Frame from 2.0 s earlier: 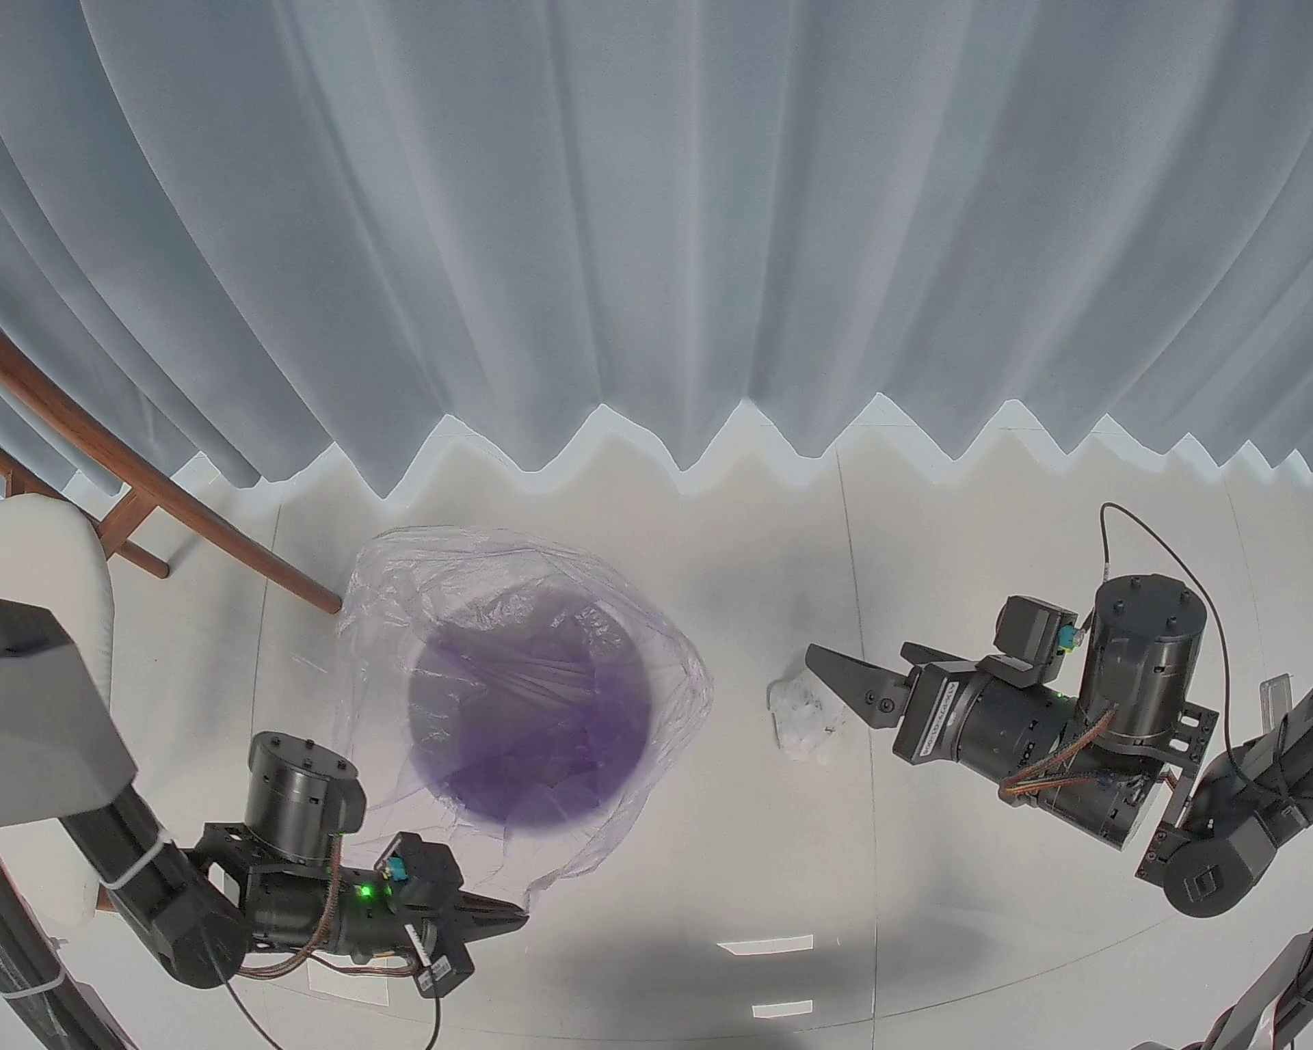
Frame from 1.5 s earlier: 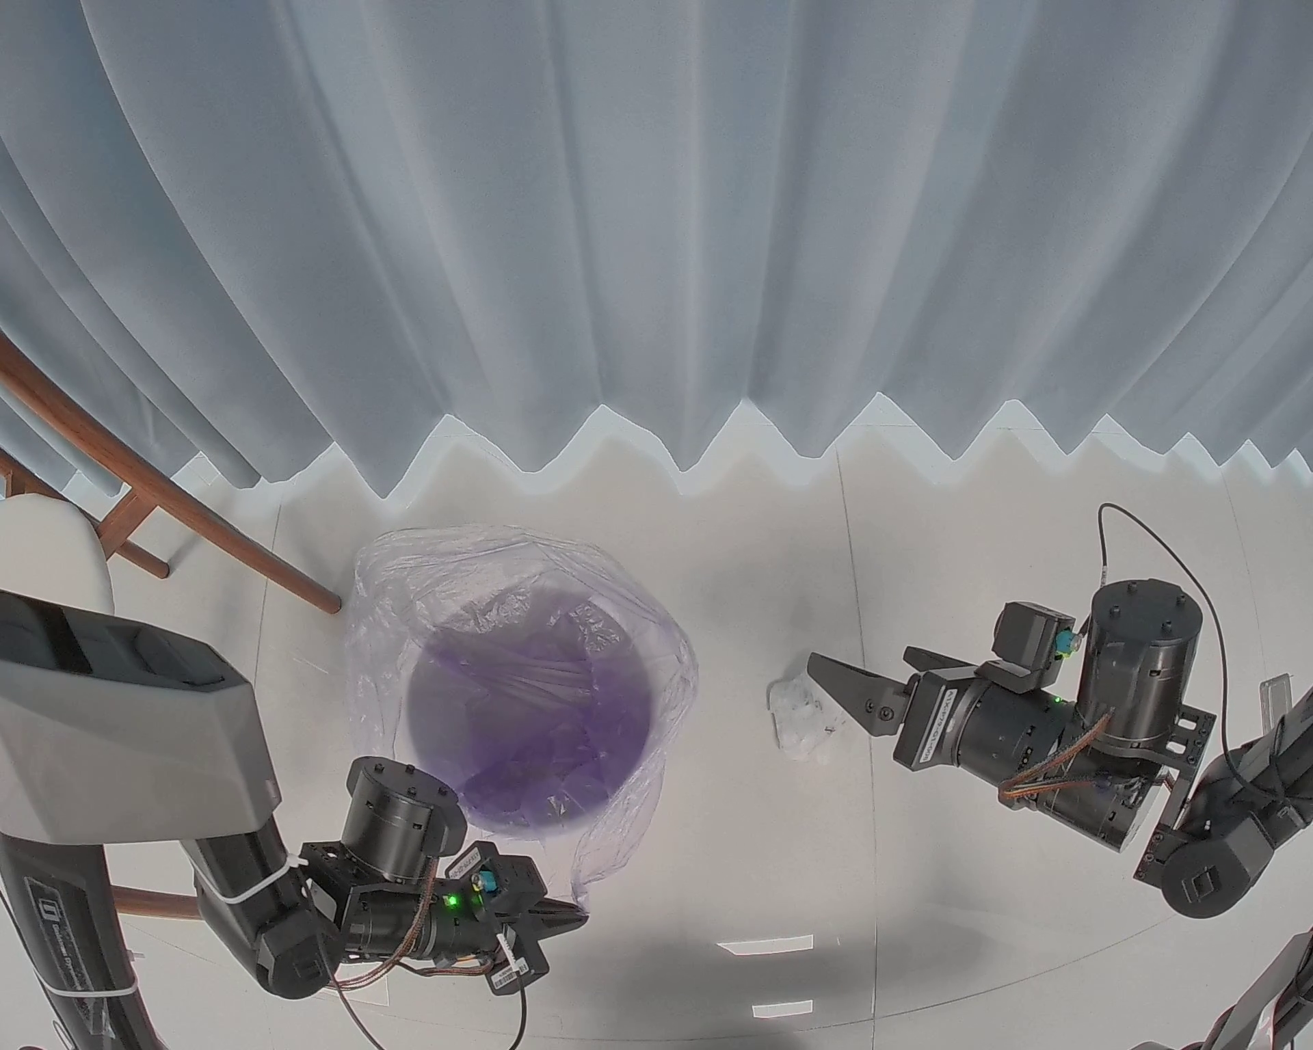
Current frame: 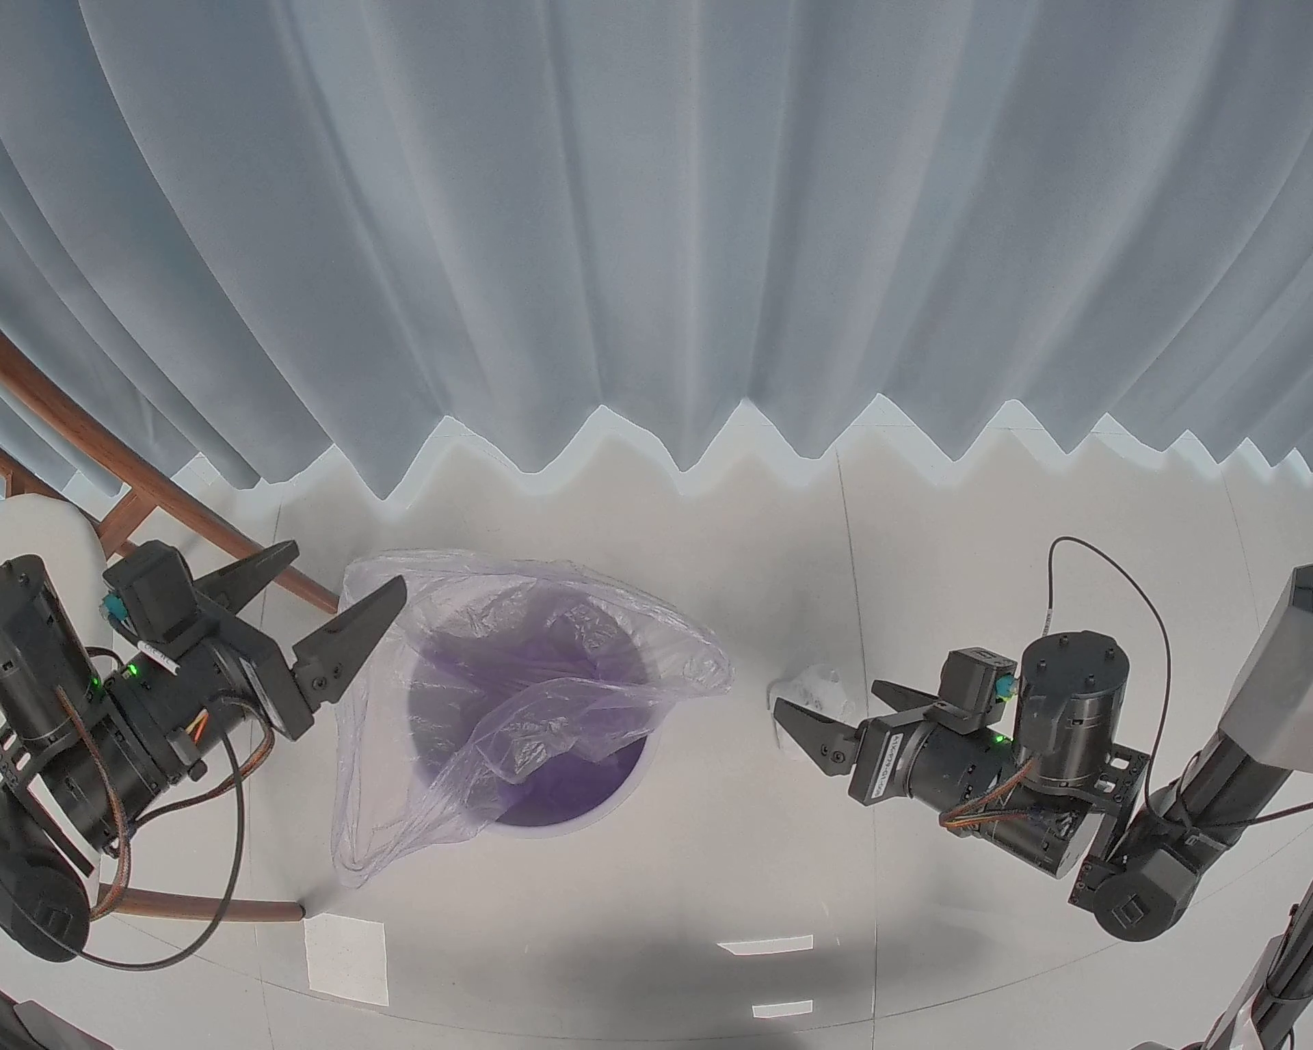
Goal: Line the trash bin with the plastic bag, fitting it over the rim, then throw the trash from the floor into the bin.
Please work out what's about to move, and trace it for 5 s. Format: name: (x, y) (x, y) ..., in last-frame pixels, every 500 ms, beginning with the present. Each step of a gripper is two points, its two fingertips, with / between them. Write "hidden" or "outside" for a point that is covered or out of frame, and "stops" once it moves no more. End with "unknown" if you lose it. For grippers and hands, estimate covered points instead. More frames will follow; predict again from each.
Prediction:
translucent purple plastic bag: (507, 697) (507, 697) (507, 697) (507, 697) (509, 691) (513, 684) (517, 678) (515, 676) (517, 683) (524, 667) (521, 656)
robot's left gripper: (295, 549)/(397, 588) (281, 594)/(378, 626) (303, 555)/(401, 583) (331, 595)/(428, 625) (333, 605)/(430, 635) (324, 616)/(419, 644) (313, 632)/(405, 656) (342, 655)/(401, 670) (341, 659)/(346, 660) (335, 619)/(339, 619) (334, 585)/(338, 584)
robot's right gripper: (784, 710)/(878, 694) (739, 698)/(838, 670) (673, 647)/(771, 603) (614, 655)/(707, 601) (650, 594)/(656, 591) (693, 550)/(697, 548) (683, 592)/(688, 590) (684, 596)/(689, 594) (720, 582)/(724, 580) (712, 550)/(716, 549) (703, 521)/(708, 520)

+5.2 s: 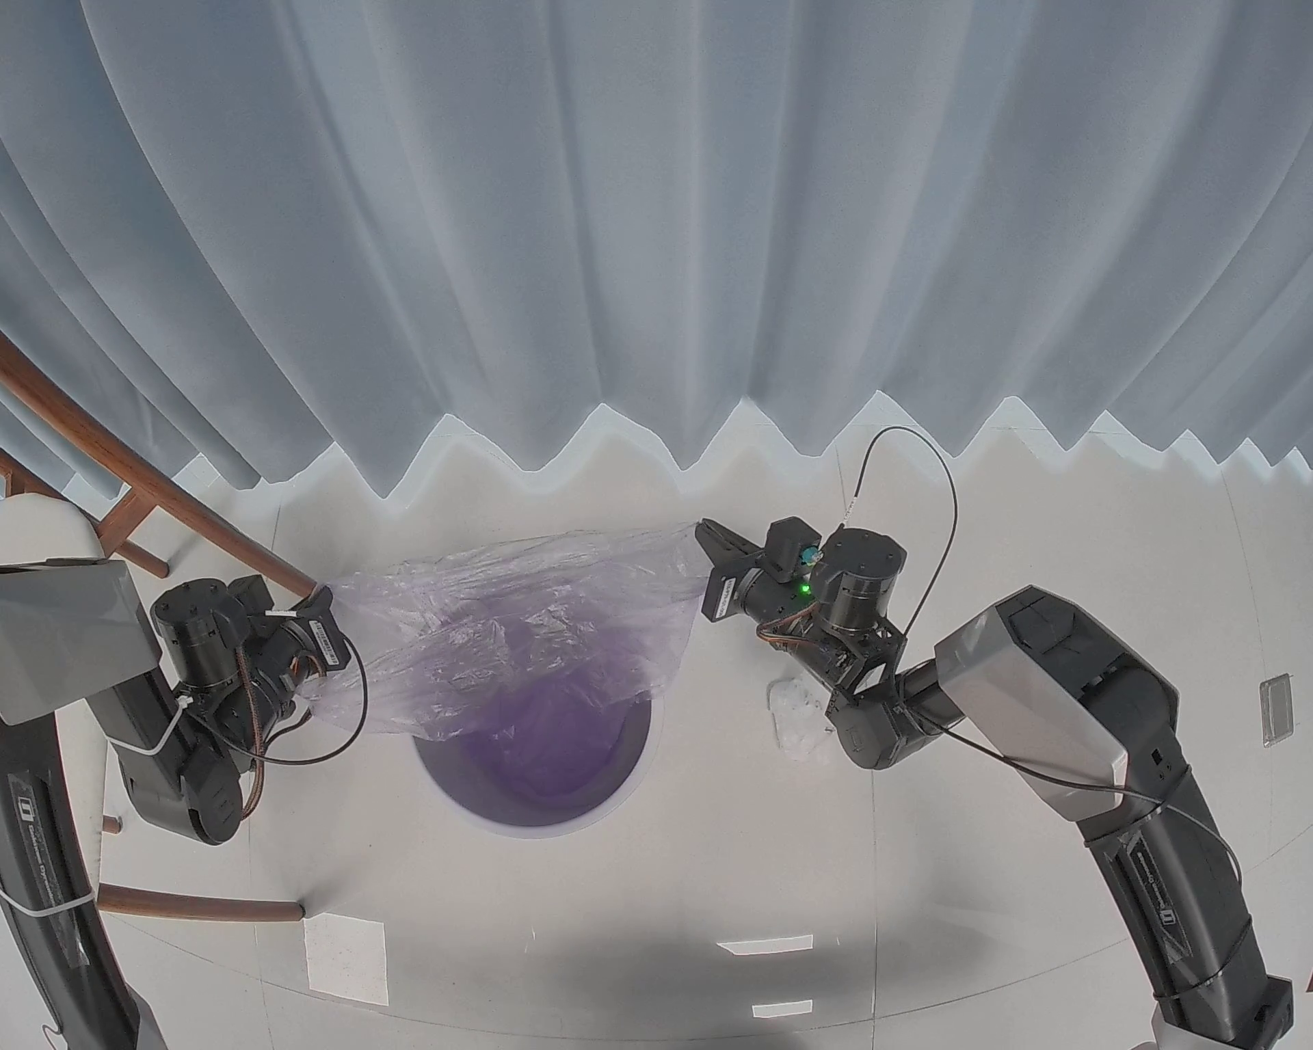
translucent purple plastic bag: (517, 654) (527, 681) (521, 696) stops
robot's left gripper: (323, 594)/(327, 593) (334, 658)/(338, 658) (322, 699)/(350, 698) (273, 662)/(358, 664) (248, 532)/(340, 540) (187, 441)/(271, 437) (147, 395)/(219, 374) (165, 399)/(239, 380) (182, 414)/(259, 399) (188, 428)/(268, 417) (195, 444)/(277, 440)
robot's right gripper: (702, 533)/(707, 531) (711, 586)/(716, 585) (725, 613)/(740, 608) (729, 617)/(809, 591) (781, 607)/(866, 580) (732, 593)/(826, 572) (633, 552)/(740, 553) (561, 634)/(650, 548) (548, 708)/(626, 621) (546, 699)/(584, 656) (572, 734)/(576, 729)

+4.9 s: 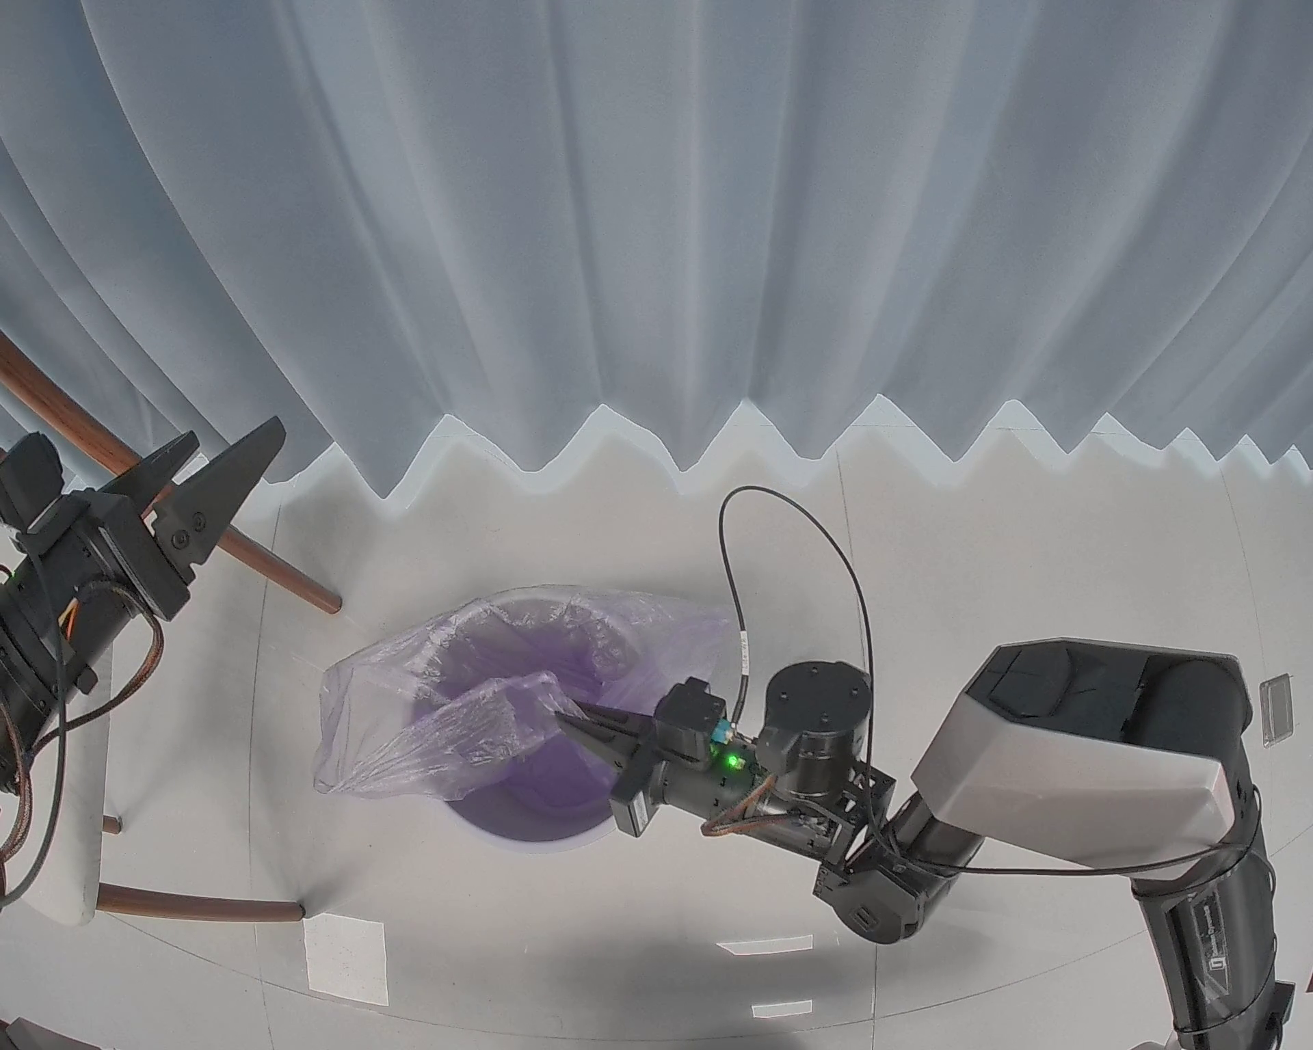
translucent purple plastic bag: (521, 699) (528, 727) (533, 742) (533, 744) (537, 750) (541, 758) (543, 739) (547, 688) (548, 681) (547, 685) (533, 695)
purple trash bin: (538, 720) (538, 720) (538, 720) (538, 720) (538, 720) (538, 720) (538, 702) (539, 651) stops
crumpled white paper: hidden (810, 714) (810, 714) (810, 714) (810, 714) (810, 714) (809, 698) (808, 660) stops
robot's left gripper: (193, 439)/(274, 432) (215, 461)/(301, 465) (228, 458)/(315, 462) (242, 470)/(331, 476) (252, 472)/(335, 466) (309, 754)/(388, 735) (383, 825)/(461, 798) (409, 800)/(486, 752) (447, 816)/(521, 761) (496, 792)/(500, 789) (454, 828)/(457, 826)
robot's right gripper: (564, 719)/(568, 713) (632, 884)/(636, 878) (636, 925)/(639, 919) (627, 946)/(654, 915) (581, 967)/(668, 870) (762, 749)/(849, 660) (873, 618)/(945, 553) (900, 574)/(973, 517) (928, 537)/(997, 486) stops

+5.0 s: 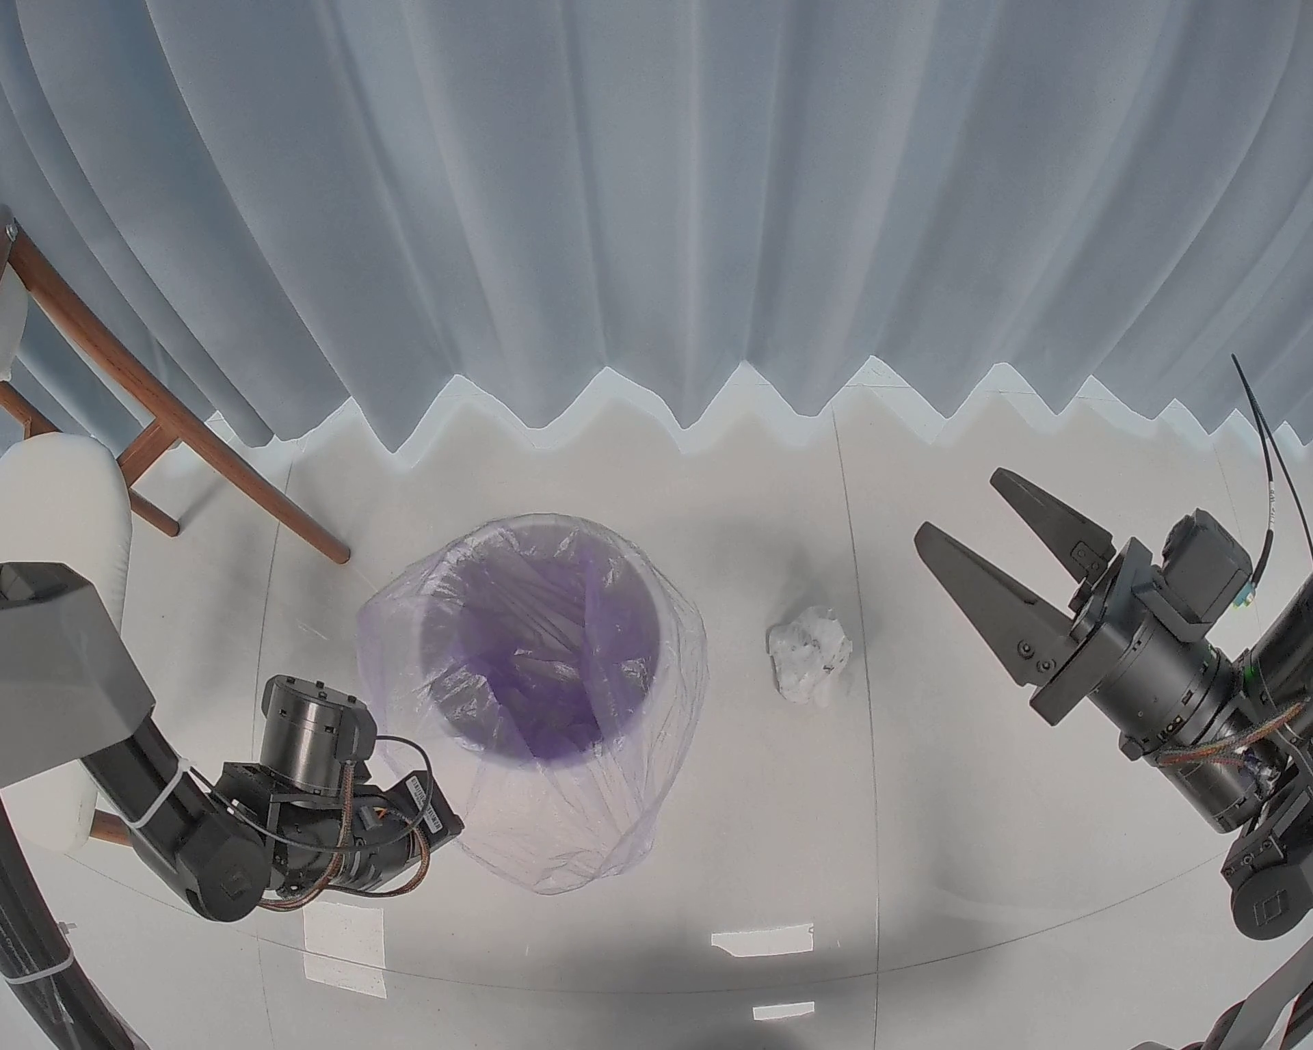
robot's left gripper: (456, 827)/(460, 825) (450, 833)/(454, 831) (413, 862)/(489, 826) (389, 771)/(471, 745) (261, 414)/(260, 323) (95, 342)/outside (102, 371)/(6, 286) (114, 391)/(24, 316) (132, 419)/(24, 370) (152, 468)/(77, 470) (126, 405)/outside
robot's right gripper: (929, 542)/(999, 489) (933, 542)/(1005, 487) (936, 538)/(1007, 484) (911, 565)/(988, 514) (763, 680)/(844, 675) (724, 746)/(803, 746) (698, 719)/(774, 720) (665, 689)/(729, 690) (691, 719)/(695, 719) (696, 763)/(701, 761) (680, 737)/(749, 721)

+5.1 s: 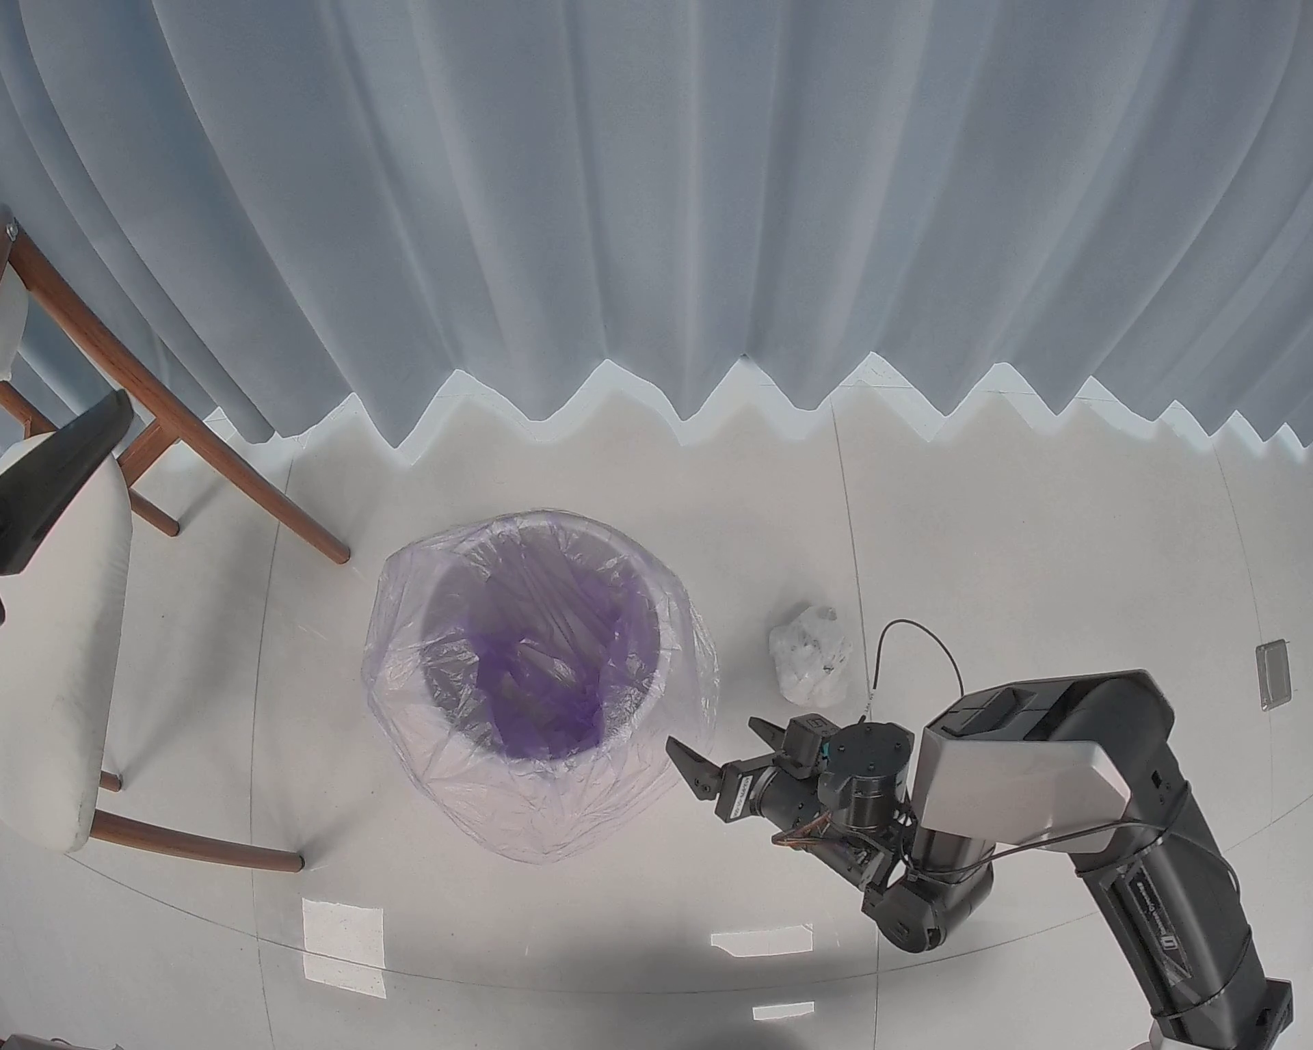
translucent purple plastic bag: (540, 683) (534, 682) (495, 677) (414, 679) (410, 689) (425, 702) (432, 720) (433, 758) (433, 781) stops
purple trash bin: (540, 644) (534, 643) (494, 640) (411, 640) (407, 650) (422, 663) (429, 683) (428, 724) (427, 749) stops
crumpled white paper: (808, 654) (803, 654) (770, 653) (699, 656) (697, 664) (712, 675) (719, 690) (721, 722) (722, 742) (726, 744) (716, 749)
robot's left gripper: (112, 395)/outside (80, 377)/outside (70, 359)/outside (63, 353)/outside (30, 372)/outside (15, 363)/outside outside outside outside stops
robot's right gripper: (675, 745)/(755, 728) (751, 645)/(832, 643) (821, 599)/(906, 605) (781, 622)/(869, 621) (735, 661)/(820, 651) (732, 681)/(815, 670) (739, 690)/(820, 679) (732, 708)/(812, 696) (717, 735)/(796, 721) (697, 736)/(773, 721) (732, 727)/(737, 726)

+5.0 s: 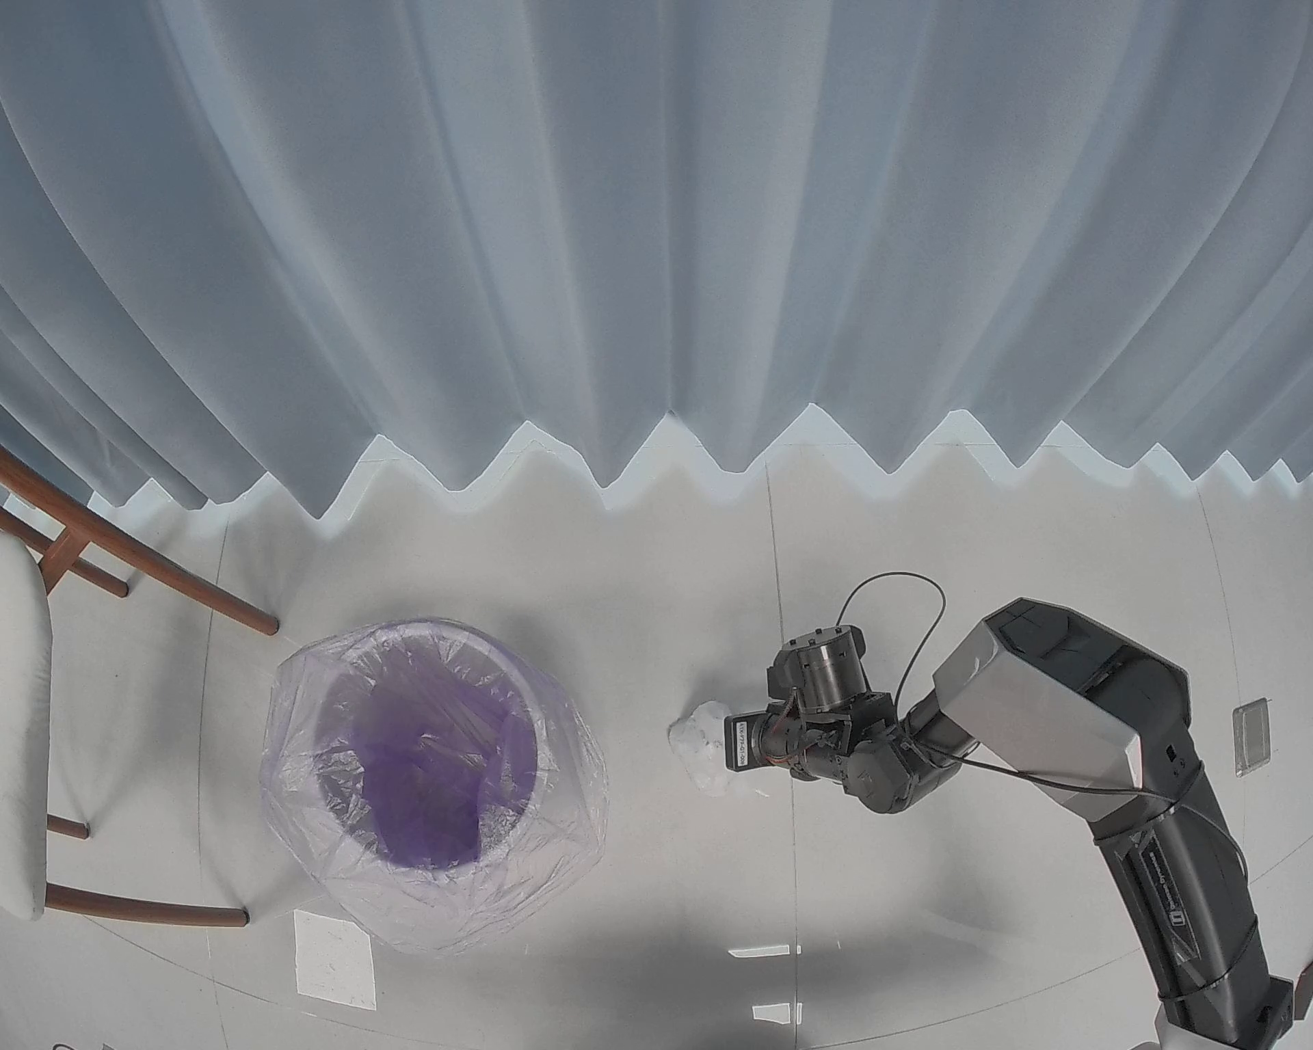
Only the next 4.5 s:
translucent purple plastic bag: (433, 781) (433, 781) (433, 781) (432, 781) (430, 781) (466, 784) (504, 794) (517, 800) stops
purple trash bin: (427, 749) (427, 749) (427, 749) (426, 749) (425, 749) (465, 751) (508, 764) (519, 771) stops
crumpled white paper: (716, 749) (723, 690) (730, 631) (664, 587) (515, 650) (449, 678) (483, 719) (526, 770) (536, 786) (534, 784)
robot's left gripper: outside outside outside outside outside outside outside (1, 585)/outside (4, 585)/outside outside
robot's right gripper: (732, 727)/(737, 726) (734, 705)/(739, 704) (768, 664)/(773, 664) (728, 571)/(734, 572) (547, 654)/(553, 654) (494, 689)/(500, 688) (549, 730)/(555, 728) (549, 765)/(573, 755) (516, 749)/(614, 712) (756, 546)/(862, 548)

